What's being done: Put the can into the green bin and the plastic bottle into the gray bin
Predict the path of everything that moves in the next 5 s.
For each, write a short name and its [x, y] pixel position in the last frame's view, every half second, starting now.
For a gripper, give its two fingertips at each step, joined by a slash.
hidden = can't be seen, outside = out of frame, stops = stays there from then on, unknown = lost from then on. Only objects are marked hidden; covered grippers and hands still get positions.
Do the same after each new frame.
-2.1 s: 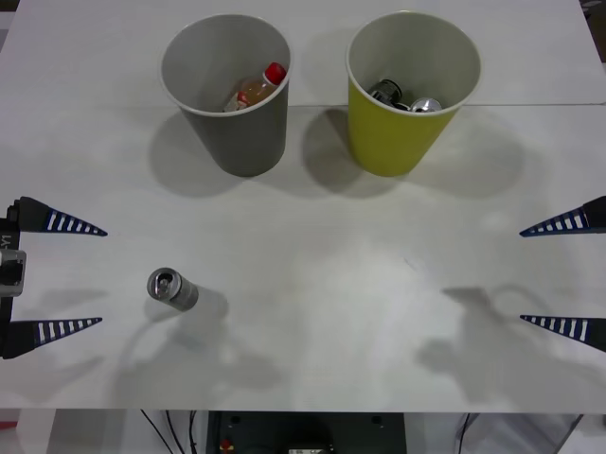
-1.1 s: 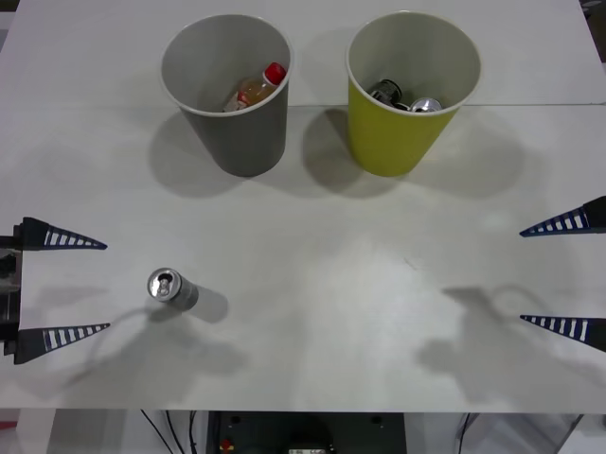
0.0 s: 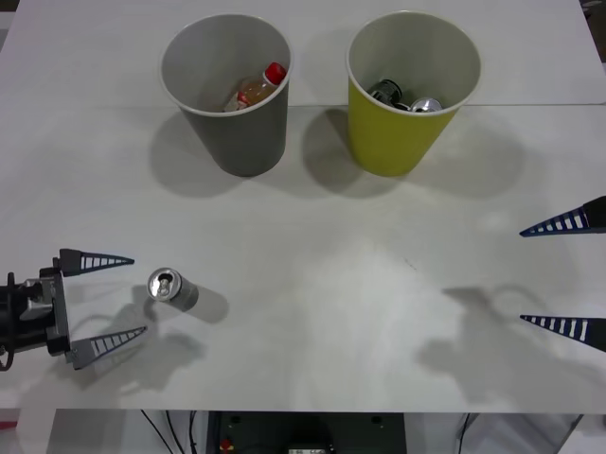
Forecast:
dark aluminum can: [172, 289] [172, 289] [172, 289] [172, 289] [174, 287] [177, 284] [177, 277] [172, 261] [173, 239] [184, 208] [210, 162]
robot's left gripper: [142, 328]/[131, 267] [163, 330]/[148, 271] [179, 324]/[162, 267] [197, 313]/[179, 258] [202, 299]/[189, 263] [197, 283]/[195, 279] [195, 276]/[194, 272] [185, 265]/[184, 261] [189, 243]/[188, 239] [197, 212]/[195, 208] [223, 167]/[221, 163]

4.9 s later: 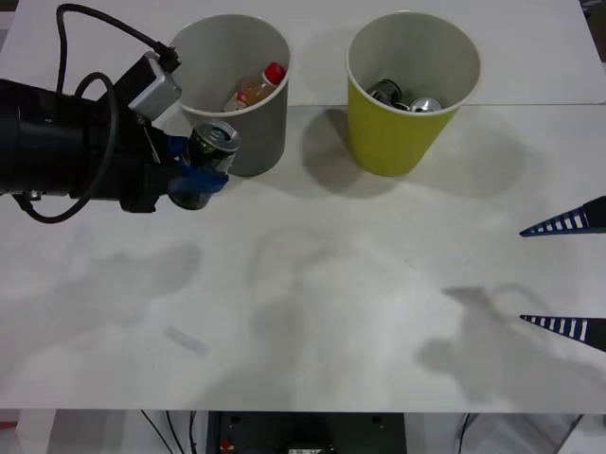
dark aluminum can: [204, 165] [254, 142] [297, 90] [347, 39] [393, 6] [421, 8] [416, 48] [412, 85] [416, 81] stops
robot's left gripper: [218, 171]/[216, 167] [265, 149]/[262, 145] [309, 93]/[306, 90] [354, 41]/[351, 39] outside [430, 2]/outside [444, 21]/outside [360, 31]/outside [244, 62]/[220, 11] [157, 115]/[148, 55] [113, 175]/[104, 104]

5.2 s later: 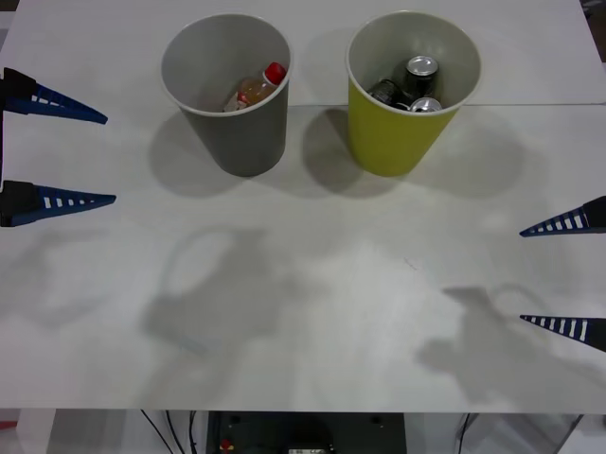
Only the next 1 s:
robot's left gripper: [107, 198]/[99, 125] [91, 248]/[89, 172] [71, 293]/[76, 214]

